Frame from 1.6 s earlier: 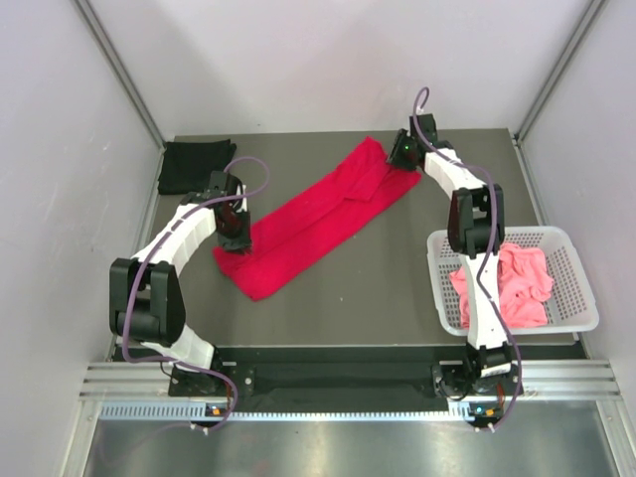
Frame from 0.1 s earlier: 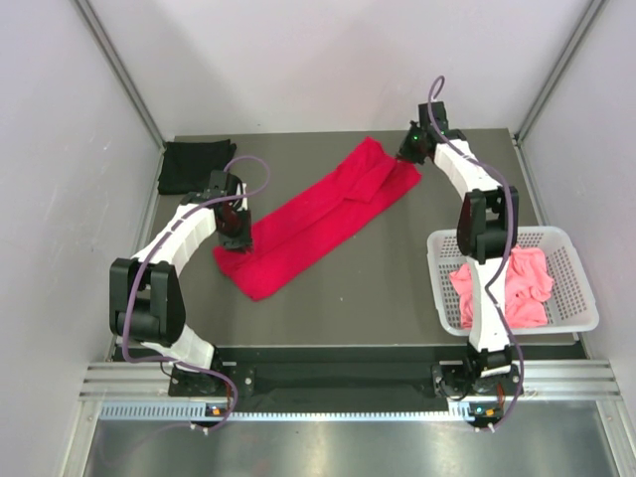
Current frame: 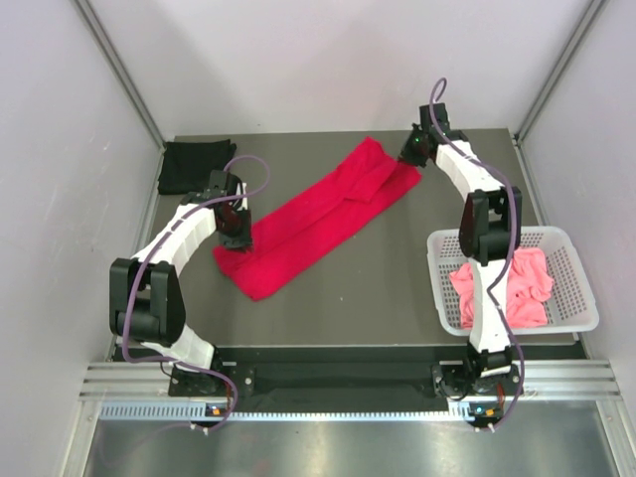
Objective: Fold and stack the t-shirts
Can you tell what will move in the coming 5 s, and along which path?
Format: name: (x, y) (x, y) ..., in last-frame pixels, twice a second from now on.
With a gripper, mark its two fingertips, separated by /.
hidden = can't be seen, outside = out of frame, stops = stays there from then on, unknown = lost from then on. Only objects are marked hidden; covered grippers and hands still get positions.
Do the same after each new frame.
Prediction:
robot's right gripper: (399, 161)/(399, 161) (404, 184)/(404, 184) (409, 186)/(409, 186) (408, 184)/(412, 186) (357, 193)/(366, 192) (358, 200)/(371, 197) (363, 200)/(371, 198) (367, 201)/(368, 201) (365, 203)/(365, 203) (363, 210)/(366, 210) (364, 177)/(373, 178)

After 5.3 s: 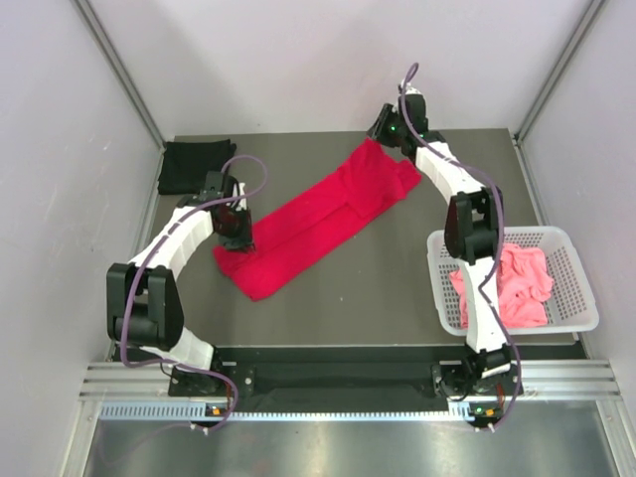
robot's left gripper: (248, 251)/(254, 250) (240, 253)/(246, 251) (242, 254)/(247, 252) (243, 251)/(248, 249) (241, 248)/(246, 246) (240, 254)/(246, 252) (238, 264)/(244, 261) (234, 271)/(242, 268) (224, 242)/(233, 239) (226, 234)/(235, 231) (225, 247)/(233, 244)
robot's right gripper: (367, 136)/(372, 137) (358, 150)/(358, 150) (357, 148)/(357, 148) (359, 148)/(359, 148) (362, 149)/(365, 151) (351, 158)/(356, 160) (352, 152)/(355, 154) (349, 151)/(354, 154) (341, 135)/(352, 140) (302, 231)/(313, 235) (264, 280)/(286, 295)

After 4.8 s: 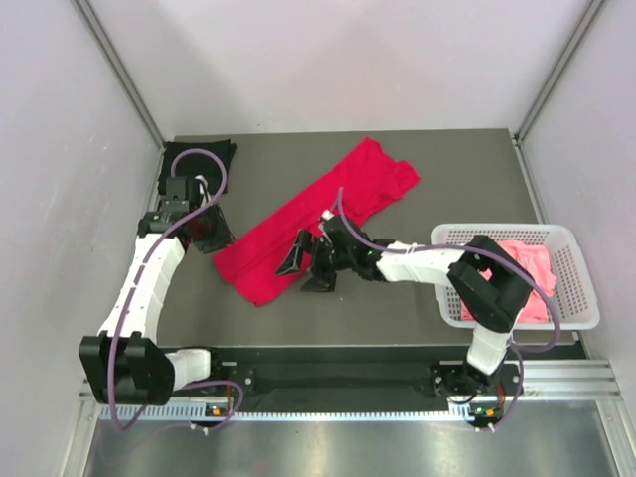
red t-shirt: (315, 223) (315, 223) (315, 223) (315, 223) (315, 223) (315, 223) (316, 224) (317, 227) (319, 229) (343, 257) (345, 259)
robot's left gripper: (226, 245)/(234, 241) (224, 251)/(232, 248) (220, 255)/(229, 251) (226, 260)/(234, 257) (220, 260)/(229, 255) (211, 261)/(219, 257) (211, 260)/(220, 255) (211, 259)/(220, 255) (226, 259)/(235, 256) (263, 286)/(272, 283) (272, 327)/(281, 324)
robot's right gripper: (277, 274)/(300, 287) (272, 287)/(297, 298) (287, 290)/(314, 295) (304, 282)/(331, 289) (272, 296)/(292, 306) (264, 292)/(277, 302) (261, 296)/(271, 306) (265, 297)/(268, 300) (282, 311)/(282, 311) (359, 352)/(359, 352) (368, 352)/(374, 352)

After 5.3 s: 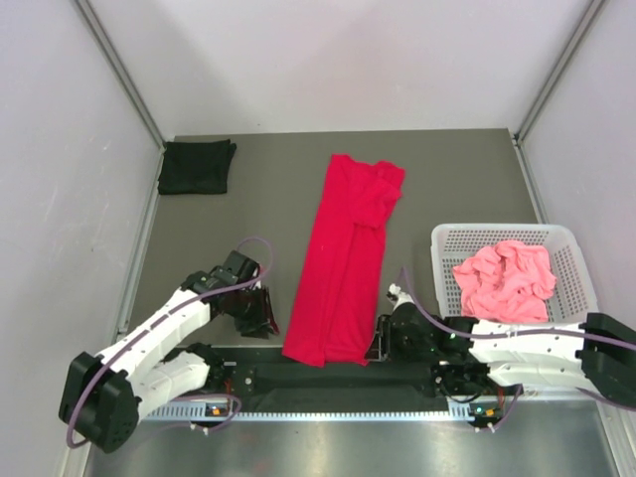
red t-shirt: (345, 259) (345, 259) (345, 259) (346, 257) (350, 245) (353, 226) (353, 221) stops
robot's left gripper: (268, 336)/(278, 333) (273, 339)/(284, 336) (278, 347)/(288, 343) (286, 349)/(286, 349) (306, 295)/(306, 295) (331, 244)/(331, 244) (324, 211)/(324, 211) (329, 206)/(329, 206) (318, 199)/(323, 197) (287, 219)/(293, 217) (284, 250)/(289, 248)
robot's right gripper: (365, 355)/(373, 356) (361, 354)/(370, 356) (360, 354)/(370, 356) (365, 356)/(365, 356) (373, 311)/(373, 311) (384, 258)/(384, 258) (376, 240)/(376, 240) (377, 228)/(377, 228) (381, 215)/(385, 217) (370, 220)/(378, 221) (342, 240)/(354, 242)

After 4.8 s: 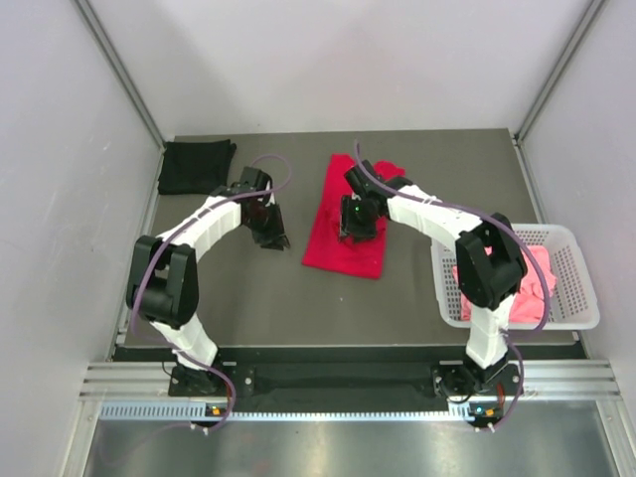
red t-shirt: (353, 217) (353, 216) (355, 201) (355, 202) (355, 202) (357, 206) (365, 227) stops
robot's left gripper: (284, 248)/(289, 246) (284, 248)/(289, 247) (289, 247)/(294, 245) (307, 238)/(312, 235) (314, 239)/(318, 237) (315, 255)/(315, 255) (305, 293)/(312, 291) (325, 262)/(332, 261) (329, 268)/(329, 268) (326, 273)/(326, 273) (326, 273)/(326, 273)
robot's right gripper: (341, 240)/(352, 241) (343, 233)/(354, 234) (349, 209)/(361, 211) (354, 217)/(374, 218) (371, 248)/(387, 251) (381, 264)/(381, 264) (396, 287)/(403, 287) (383, 237)/(393, 238) (355, 241)/(370, 243) (357, 232)/(372, 234) (353, 201)/(368, 202)

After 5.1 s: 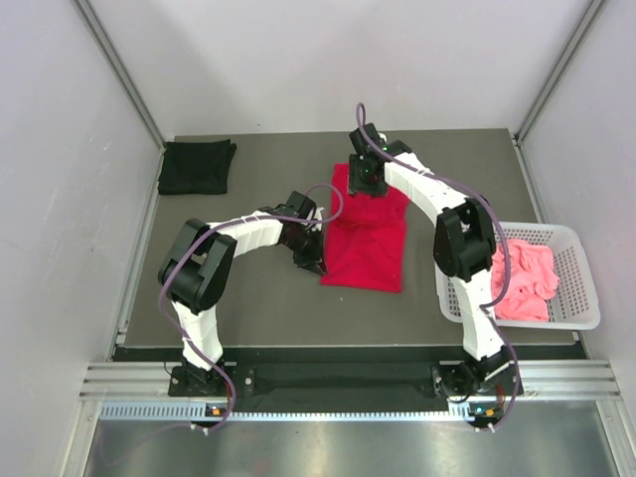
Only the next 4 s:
robot's left gripper: (327, 274)/(327, 274) (327, 275)/(327, 275) (327, 275)/(327, 275) (317, 271)/(323, 270) (341, 228)/(342, 228) (339, 223)/(341, 222) (329, 219)/(331, 218) (307, 230)/(316, 228) (312, 285)/(321, 283)
robot's right gripper: (355, 196)/(370, 197) (361, 233)/(377, 234) (353, 208)/(368, 210) (376, 213)/(393, 211) (391, 222)/(398, 222) (396, 226)/(401, 226) (396, 218)/(402, 218) (400, 237)/(415, 236) (394, 287)/(408, 286)

